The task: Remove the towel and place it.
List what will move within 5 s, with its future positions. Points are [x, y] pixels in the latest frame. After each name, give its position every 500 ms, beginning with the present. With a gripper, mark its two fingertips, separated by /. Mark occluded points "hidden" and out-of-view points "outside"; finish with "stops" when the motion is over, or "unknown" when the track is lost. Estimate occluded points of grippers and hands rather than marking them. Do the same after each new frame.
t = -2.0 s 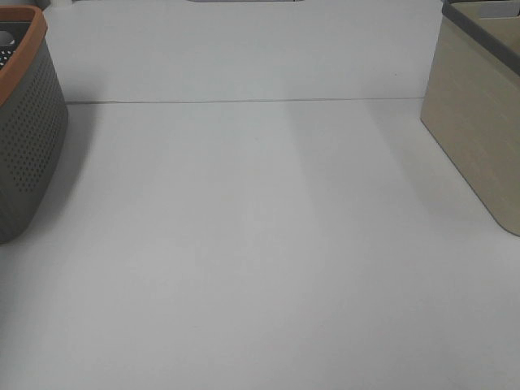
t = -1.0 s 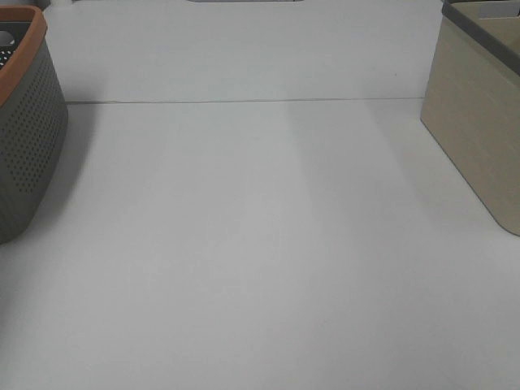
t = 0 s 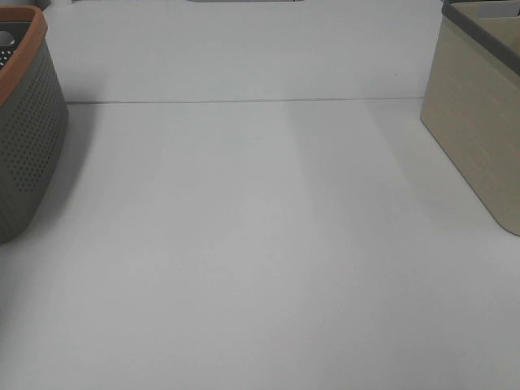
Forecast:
dark grey towel: hidden hidden hidden [8, 26] [31, 22] [123, 20] [200, 35] [221, 70] [240, 102] [240, 105] [243, 107]

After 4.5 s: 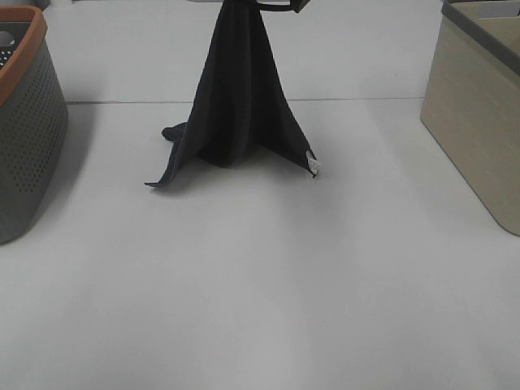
dark grey towel: [240, 106] [243, 107] [242, 109] [241, 110] [241, 110] [239, 110] [239, 109] [240, 104] [255, 87] [274, 68] [282, 60]
right gripper: outside [400, 193]/[396, 179] [339, 176]/[344, 163] [297, 164]/[308, 150] [300, 160]/[312, 146] [292, 159]/[306, 143] [296, 155]/[301, 149] [296, 133]/[298, 127] outside outside outside

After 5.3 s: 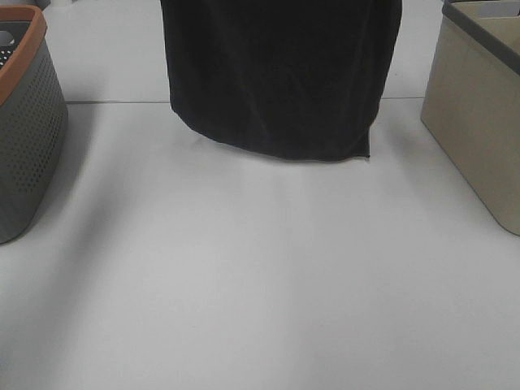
dark grey towel: [280, 61] [263, 45] [277, 52] [280, 91] [270, 138] [262, 179] [262, 187] [264, 187] stops
left gripper: outside outside outside [176, 44]/[174, 50] [162, 135]/[160, 142] [152, 216]/[151, 223] [159, 235]/[157, 243] [162, 227]/[158, 238] [151, 169]/[147, 182] [134, 32]/[131, 44] outside
right gripper: outside outside outside [383, 65]/[384, 60] [373, 146]/[373, 141] [363, 217]/[364, 211] [361, 235]/[365, 224] [365, 239]/[376, 219] [369, 205]/[378, 185] [371, 111]/[369, 99] [369, 26]/[364, 12]

